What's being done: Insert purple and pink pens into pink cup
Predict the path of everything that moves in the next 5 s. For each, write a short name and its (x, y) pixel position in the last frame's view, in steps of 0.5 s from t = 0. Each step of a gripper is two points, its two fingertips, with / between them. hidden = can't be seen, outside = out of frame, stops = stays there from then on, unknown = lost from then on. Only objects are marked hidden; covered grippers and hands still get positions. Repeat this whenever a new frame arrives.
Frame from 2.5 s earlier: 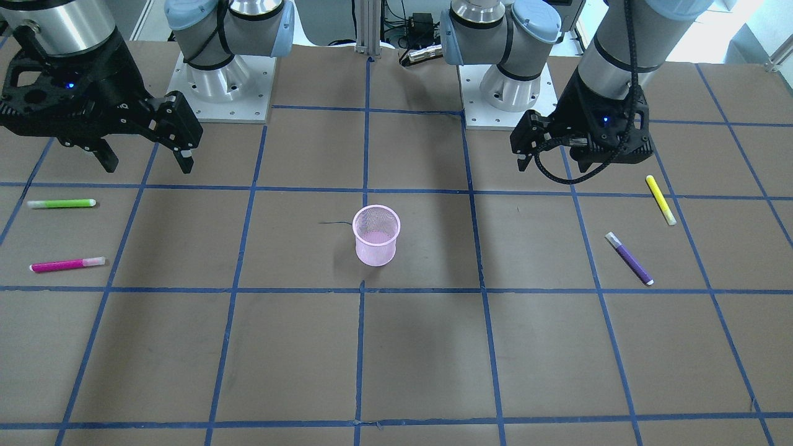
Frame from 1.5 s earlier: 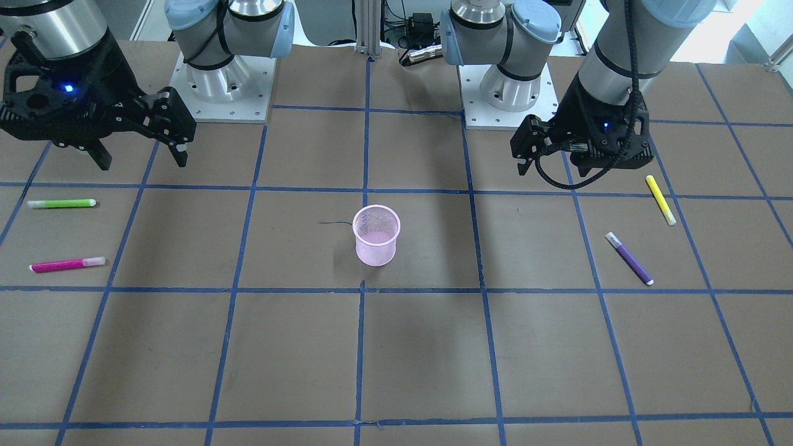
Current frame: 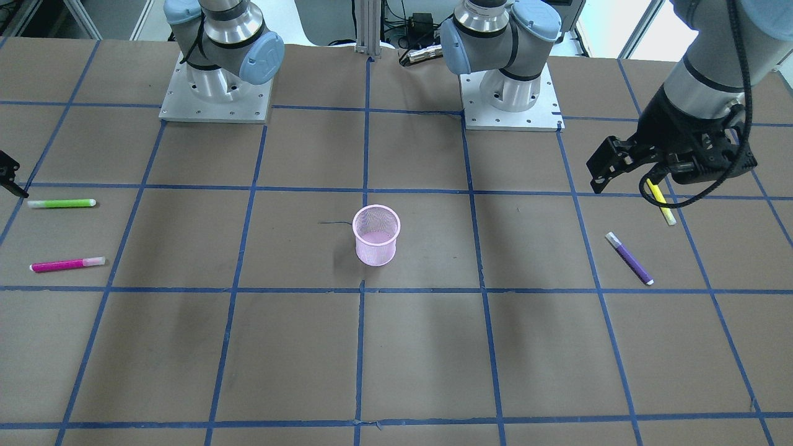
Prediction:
pink pen: (68, 264) (68, 264) (68, 264) (68, 264) (68, 264) (68, 264) (68, 264) (69, 263) (65, 261) (84, 251) (129, 235)
purple pen: (629, 259) (629, 259) (629, 259) (629, 259) (629, 259) (629, 259) (629, 259) (628, 258) (634, 256) (642, 253) (646, 252)
robot's left gripper: (648, 183)/(596, 191) (693, 191)/(650, 207) (704, 208)/(670, 228) (692, 240)/(661, 260) (669, 254)/(639, 273) (661, 268)/(634, 284) (656, 271)/(632, 285) (649, 273)/(633, 283) (644, 272)/(638, 276) (660, 272)/(654, 275) (666, 270)/(660, 273)
robot's right gripper: (22, 198)/outside (22, 233)/(2, 275) (40, 252)/(31, 291) (46, 256)/(44, 290) (46, 257)/(44, 289) (47, 257)/(45, 286) (46, 257)/(44, 283) (46, 262)/(44, 276) (44, 262)/(43, 269) (17, 254)/(16, 261) (29, 231)/(27, 239)

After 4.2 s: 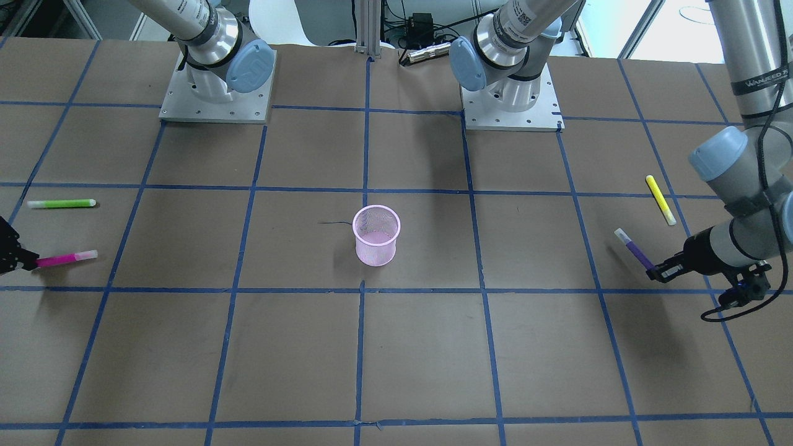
pink pen: (61, 260) (106, 243) (150, 227) (201, 215) (269, 217) (337, 219) (370, 224) (375, 226) stops
purple pen: (639, 254) (643, 253) (648, 251) (650, 250) (650, 250) (650, 250) (651, 251) (651, 256) (628, 265) (559, 282) (495, 283)
robot's left gripper: (653, 272)/(647, 276) (665, 271)/(658, 274) (666, 269)/(660, 273) (667, 269)/(660, 273) (667, 270)/(660, 273) (667, 270)/(660, 274) (666, 270)/(660, 274) (666, 271)/(660, 274) (666, 290)/(659, 293) (608, 313)/(599, 316) (494, 303)/(485, 308)
robot's right gripper: (36, 260)/(35, 267) (11, 244)/(9, 252) (68, 216)/(65, 225) (190, 196)/(186, 204) (294, 187)/(289, 194) (341, 192)/(337, 198) (350, 200)/(347, 206) (357, 210)/(352, 220) (349, 197)/(328, 228) (284, 180)/(240, 216) (233, 158)/(167, 178)

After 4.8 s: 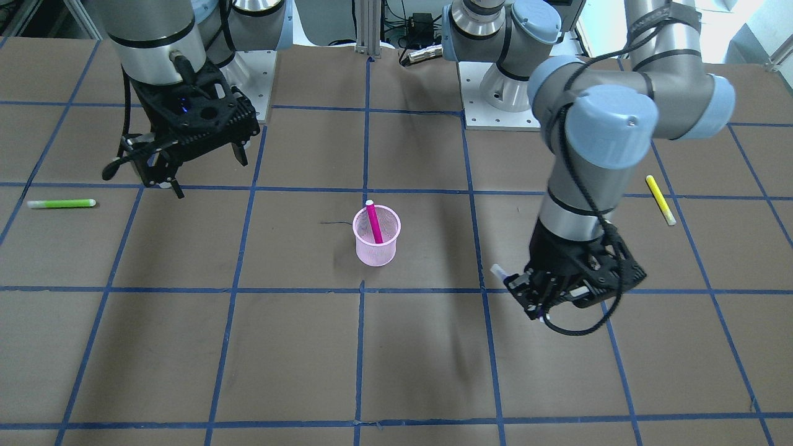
purple pen: (519, 291) (463, 273) (406, 255) (395, 245) (394, 240) (390, 239) (385, 238) stops
robot's left gripper: (541, 311)/(532, 314) (447, 288)/(439, 292) (410, 266)/(403, 270) (410, 255)/(402, 260) (408, 246)/(401, 250) (406, 245)/(399, 250) (412, 239)/(394, 253) (413, 234)/(388, 254) (433, 232)/(393, 256) (512, 234)/(463, 247) (582, 191)/(527, 196)
robot's right gripper: (243, 164)/(185, 193) (234, 158)/(164, 163) (234, 168)/(168, 161) (233, 169)/(167, 162) (233, 170)/(167, 163) (235, 170)/(169, 163) (243, 169)/(178, 164) stops

